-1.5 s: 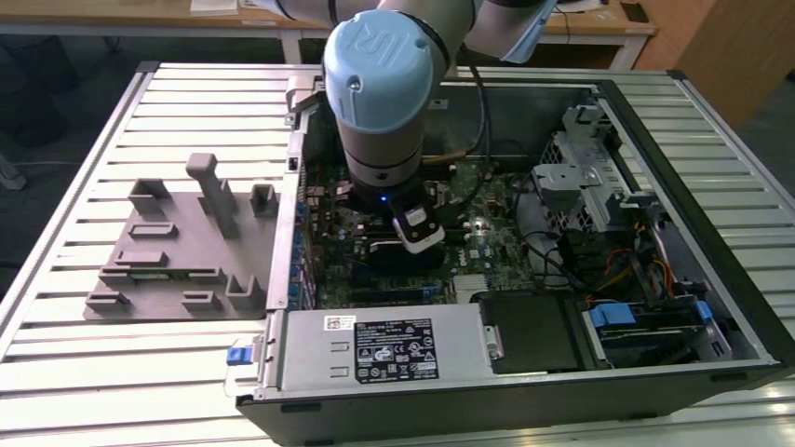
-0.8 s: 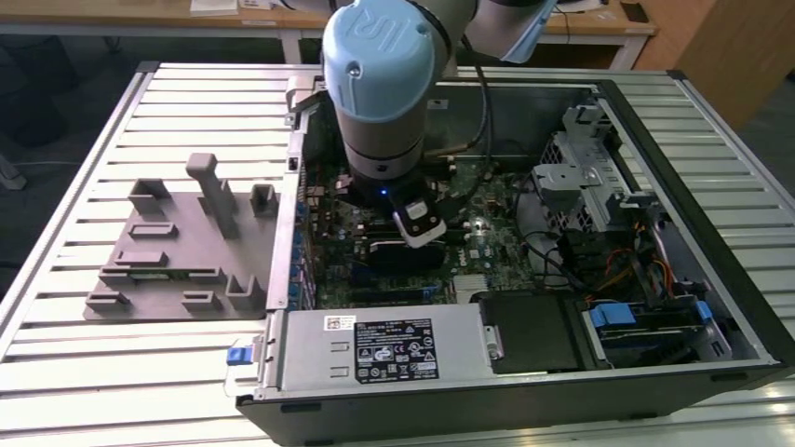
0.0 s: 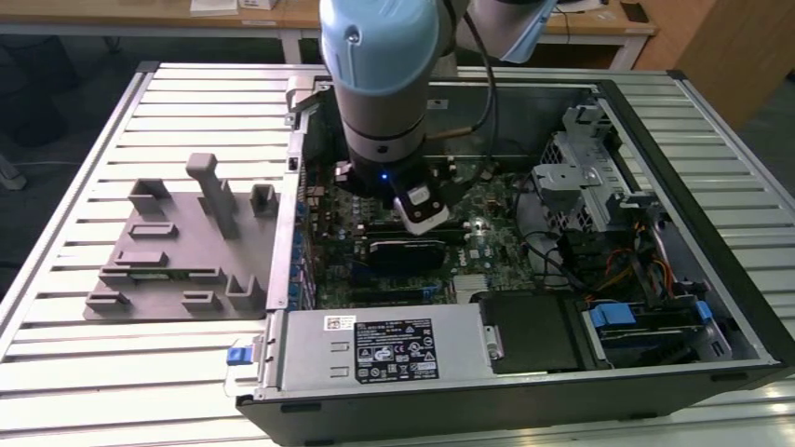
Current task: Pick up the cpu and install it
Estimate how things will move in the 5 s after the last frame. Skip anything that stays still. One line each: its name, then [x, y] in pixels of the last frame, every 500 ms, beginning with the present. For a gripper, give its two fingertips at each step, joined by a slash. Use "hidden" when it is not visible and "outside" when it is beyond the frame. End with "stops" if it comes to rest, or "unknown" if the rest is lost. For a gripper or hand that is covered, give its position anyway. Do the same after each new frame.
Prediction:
gripper: [389, 208]/[388, 208] [389, 209]/[389, 209] [394, 209]/[394, 209] [399, 207]/[399, 207] [402, 206]/[402, 206] [406, 203]/[405, 203] [411, 203]/[411, 203] [417, 203]/[417, 203] stops

